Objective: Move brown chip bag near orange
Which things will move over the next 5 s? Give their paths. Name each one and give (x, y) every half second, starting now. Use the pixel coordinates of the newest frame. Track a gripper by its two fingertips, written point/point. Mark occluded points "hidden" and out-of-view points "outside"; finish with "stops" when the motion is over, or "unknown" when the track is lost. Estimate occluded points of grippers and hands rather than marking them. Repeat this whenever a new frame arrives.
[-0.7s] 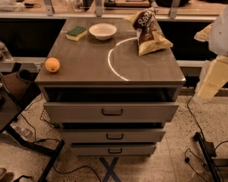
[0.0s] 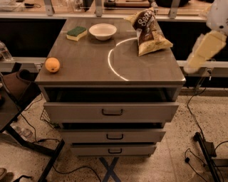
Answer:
robot gripper: (187, 70)/(200, 15) (182, 35)/(197, 4) (181, 16)/(195, 0) (183, 7)/(193, 0) (171, 10)/(179, 0) (156, 21)/(162, 6) (145, 29)/(151, 14) (142, 33)/(148, 18) (142, 34)/(147, 21) (144, 33)/(147, 25) (146, 33)/(148, 27)

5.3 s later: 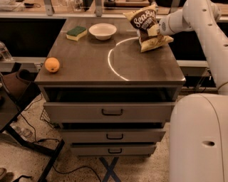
brown chip bag: (148, 29) (148, 26) (149, 18) (151, 14) (153, 14) (142, 23) (126, 36) (112, 45) (103, 47) (102, 48) (102, 53)
robot gripper: (147, 33)/(148, 28) (147, 30)/(149, 25) (149, 22)/(150, 17) (152, 18)/(153, 13) (154, 17)/(155, 12) (147, 26)/(148, 22) (132, 41)/(133, 35) (120, 50)/(121, 44) (112, 52)/(114, 47) (111, 53)/(113, 47) (109, 56)/(113, 46)

